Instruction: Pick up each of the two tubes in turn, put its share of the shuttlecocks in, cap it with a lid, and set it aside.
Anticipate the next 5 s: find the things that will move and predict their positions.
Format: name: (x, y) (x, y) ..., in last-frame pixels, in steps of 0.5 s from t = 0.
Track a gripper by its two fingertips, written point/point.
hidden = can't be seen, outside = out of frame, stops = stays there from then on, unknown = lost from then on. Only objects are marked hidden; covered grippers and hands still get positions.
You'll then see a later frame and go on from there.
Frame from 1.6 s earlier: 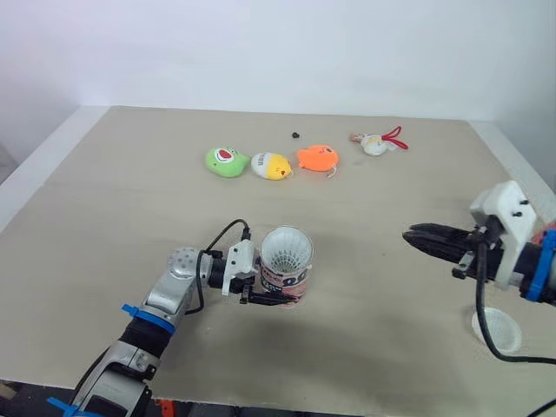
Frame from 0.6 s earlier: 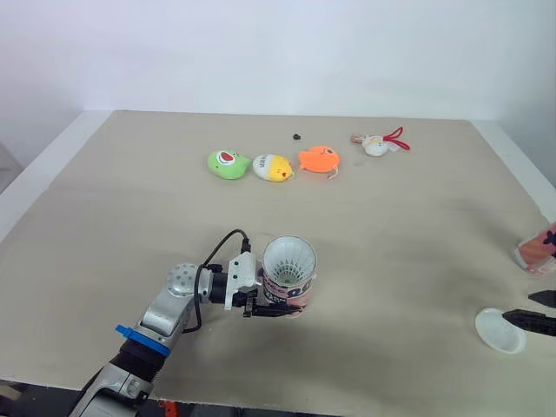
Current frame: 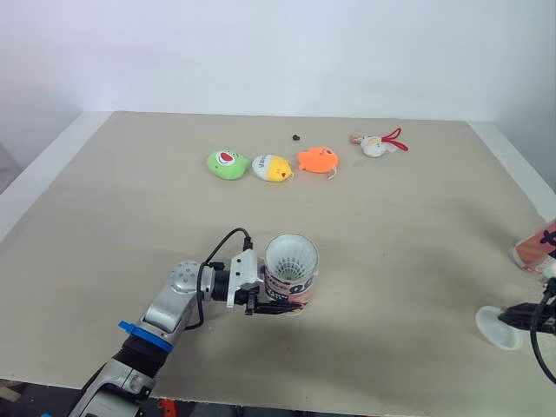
pink patterned tube: (290, 275) (293, 267) (297, 265) (300, 268) (301, 269) (300, 268) stops
white round lid: (499, 328) (449, 277) (398, 247) (344, 247) (305, 246) (291, 244) (278, 241) (282, 238) (290, 237) stops
left gripper: (303, 306)/(301, 275) (309, 299)/(306, 269) (311, 297)/(310, 267) (309, 301)/(312, 271) (308, 303)/(313, 273) (305, 301)/(311, 271) (303, 300)/(309, 269) stops
right gripper: (498, 318)/(506, 310) (446, 262)/(451, 255) (391, 230)/(393, 223) (331, 232)/(330, 226) (292, 235)/(288, 224) (282, 238)/(275, 215) (273, 240)/(262, 205) (290, 235)/(274, 180) (309, 238)/(291, 187) (319, 220)/(300, 169) (303, 213)/(286, 155)

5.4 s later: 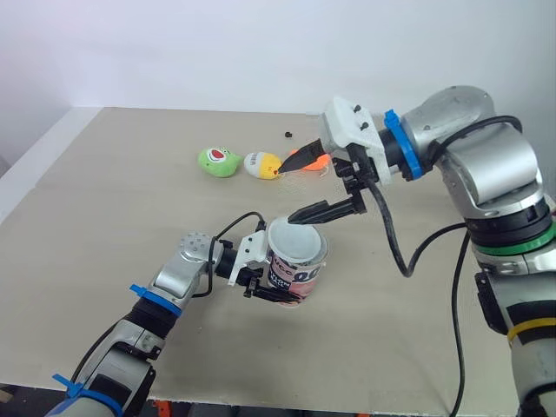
white round lid: (295, 240) (295, 240) (298, 240) (304, 237) (313, 226) (308, 233) (302, 240) (303, 243) (308, 229) (312, 222) (313, 238)
right gripper: (288, 221)/(277, 172) (287, 235)/(275, 190) (288, 229)/(284, 204) (292, 220)/(293, 212) (303, 207)/(303, 200) (293, 217)/(292, 211) (284, 228)/(281, 221) (286, 230)/(283, 224) (294, 215)/(290, 209) (298, 208)/(294, 203) (298, 227)/(294, 220)

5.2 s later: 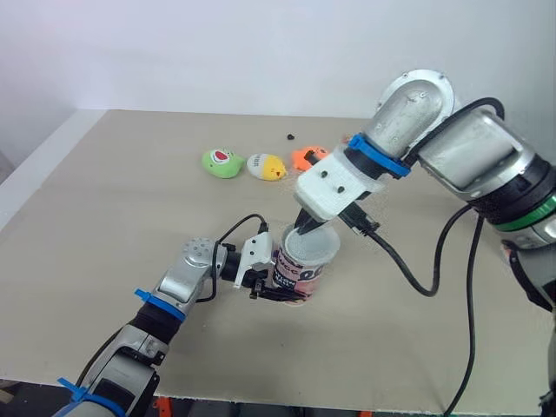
white round lid: (313, 244) (305, 238) (312, 238) (302, 242) (312, 239) (305, 244) stops
right gripper: (299, 235)/(295, 228) (294, 228)/(289, 222) (295, 224)/(292, 218) (284, 231)/(281, 225) (297, 227)/(294, 221) (288, 232)/(284, 226) (286, 235)/(281, 228) (283, 234)/(280, 228) (280, 234)/(278, 227) (284, 230)/(278, 209) (288, 227)/(279, 191)

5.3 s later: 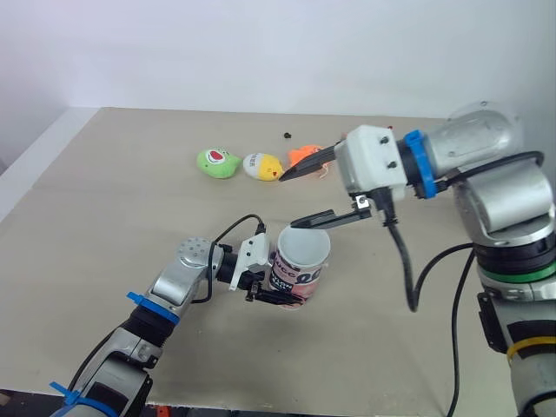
white round lid: (304, 245) (304, 245) (304, 247) (305, 249) (308, 250) (308, 250) (304, 247) (298, 247) (295, 250) (301, 254) (299, 256)
left gripper: (303, 301)/(307, 271) (303, 301)/(307, 271) (304, 301)/(308, 271) (304, 301)/(308, 271) (304, 301)/(309, 271) (303, 301)/(308, 271) (303, 301)/(306, 271) (300, 302)/(302, 268) (291, 307)/(296, 267) (254, 308)/(259, 264) (236, 298)/(238, 252)
right gripper: (290, 225)/(279, 180) (305, 235)/(301, 222) (310, 234)/(307, 228) (314, 237)/(310, 231) (323, 260)/(318, 254) (316, 262)/(311, 256) (321, 236)/(317, 230) (331, 244)/(329, 237) (331, 277)/(337, 249) (315, 296)/(324, 256) (290, 304)/(301, 264)

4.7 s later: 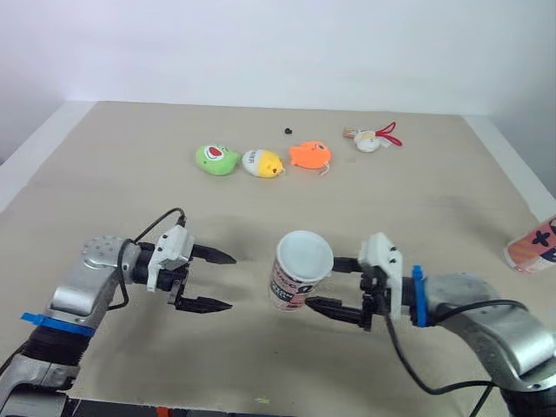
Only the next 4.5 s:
pink patterned tube: (299, 270) (289, 271) (281, 268) (325, 245) (384, 217) (443, 208) (473, 215) (475, 216) (468, 216) (465, 215)
white round lid: (305, 255) (295, 256) (283, 253) (337, 224) (406, 190) (467, 181) (496, 189) (497, 190) (492, 190) (488, 190)
left gripper: (232, 306)/(236, 262) (238, 292)/(238, 246) (236, 291)/(235, 244) (256, 278)/(253, 231) (283, 260)/(276, 214) (317, 234)/(307, 191) (317, 231)/(305, 192) (314, 235)/(301, 197) (310, 241)/(298, 202) (308, 244)/(295, 206)
right gripper: (304, 301)/(313, 262) (280, 306)/(293, 265) (266, 304)/(277, 266) (300, 276)/(316, 246) (346, 242)/(368, 220) (403, 222)/(430, 209) (433, 230)/(459, 215) (432, 242)/(462, 227) (423, 255)/(459, 240) (418, 262)/(457, 248)

